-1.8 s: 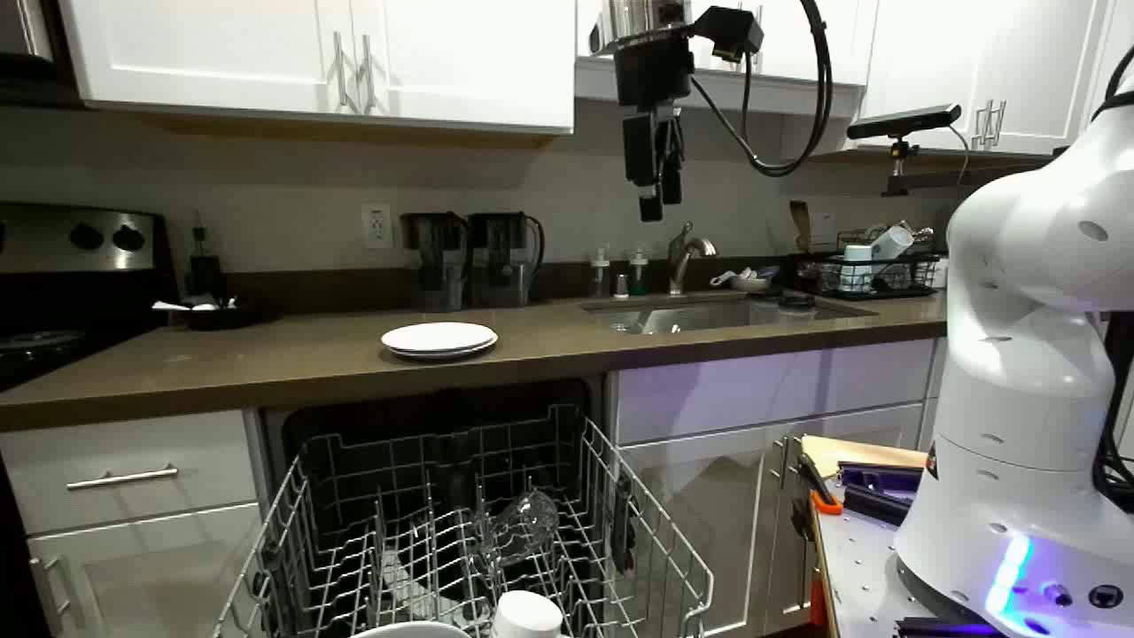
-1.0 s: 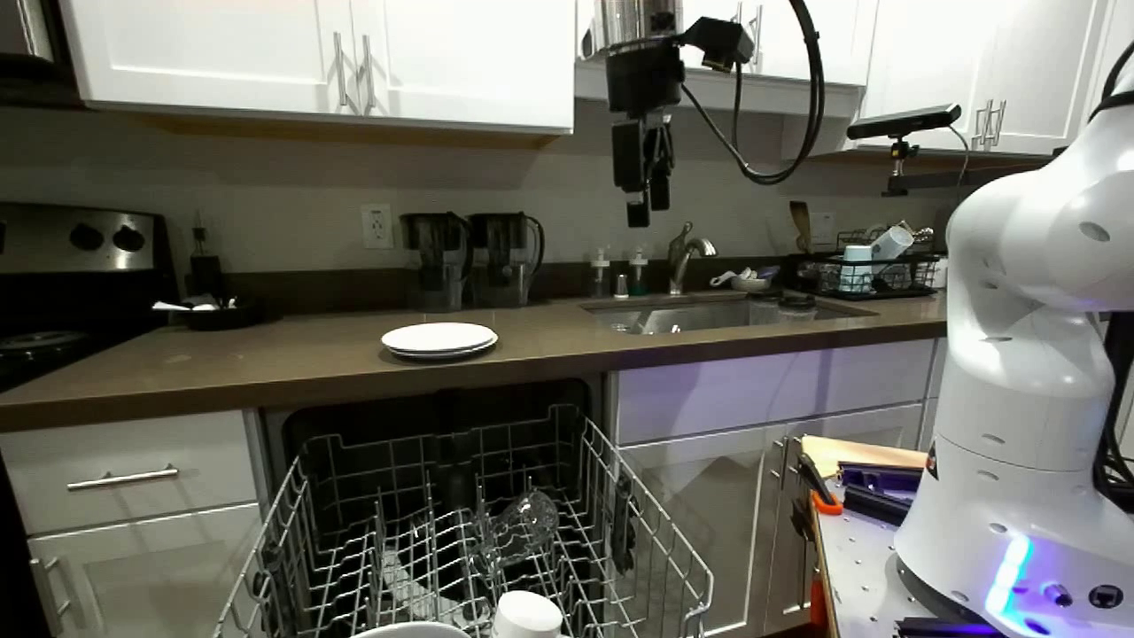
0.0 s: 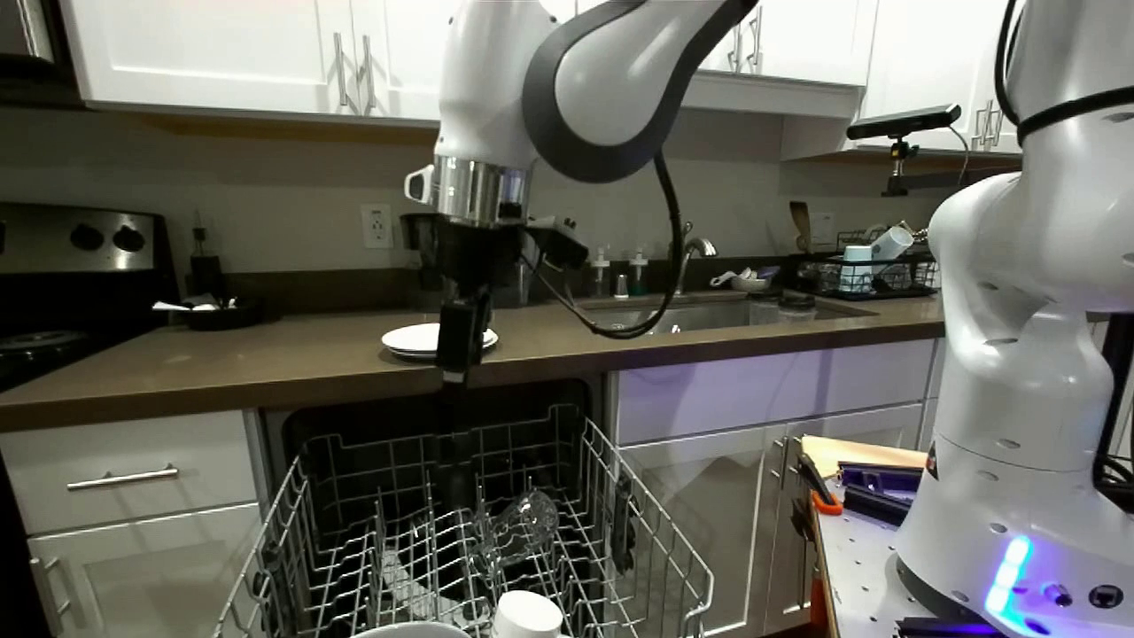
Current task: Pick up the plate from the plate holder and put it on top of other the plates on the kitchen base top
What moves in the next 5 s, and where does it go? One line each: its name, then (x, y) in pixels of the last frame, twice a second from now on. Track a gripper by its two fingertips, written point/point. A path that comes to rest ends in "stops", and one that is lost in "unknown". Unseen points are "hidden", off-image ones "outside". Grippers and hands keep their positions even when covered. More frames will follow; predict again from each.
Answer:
white round plate: (409, 633) (409, 633) (409, 633) (409, 633) (409, 633) (409, 633) (405, 632) (394, 629) (381, 620) (365, 600) (369, 522)
gripper: (471, 364)/(454, 399) (425, 407)/(410, 449) (402, 432)/(385, 478) (378, 532)/(364, 588) (347, 574)/(341, 631) (371, 603)/outside (373, 626)/outside outside outside (365, 607)/(365, 617) (376, 515)/(375, 526)

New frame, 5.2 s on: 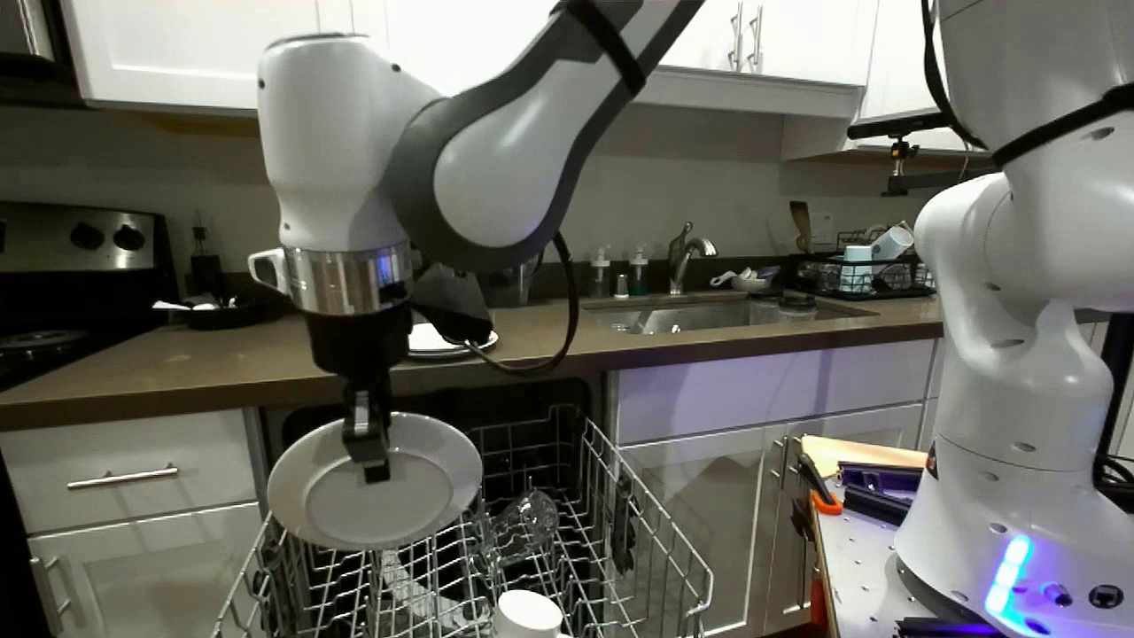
white round plate: (374, 480) (385, 373) (399, 310) (415, 292) (429, 296) (436, 308) (437, 322) stops
gripper: (379, 468)/(378, 479) (387, 365)/(386, 376) (396, 304)/(394, 315) (411, 279)/(408, 289) (415, 289)/(412, 298) (429, 304)/(427, 312) (424, 310)/(421, 318) (418, 315)/(415, 323) (423, 312)/(420, 320) (424, 313)/(421, 321) (426, 319)/(422, 334)

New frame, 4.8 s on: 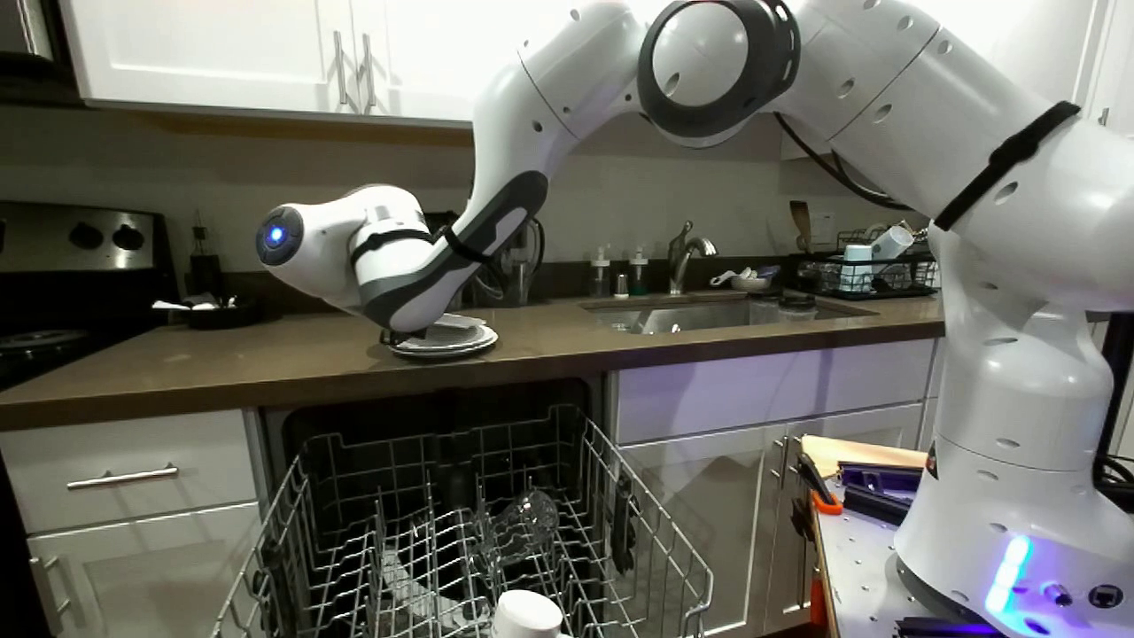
gripper: (424, 314)/(422, 324) (426, 317)/(420, 339) (424, 315)/(417, 340) (421, 316)/(414, 341) (426, 319)/(418, 345) (429, 316)/(420, 344) (436, 318)/(425, 347) (426, 323)/(413, 351) (411, 314)/(394, 341) (411, 326)/(396, 345) (463, 350)/(457, 364)

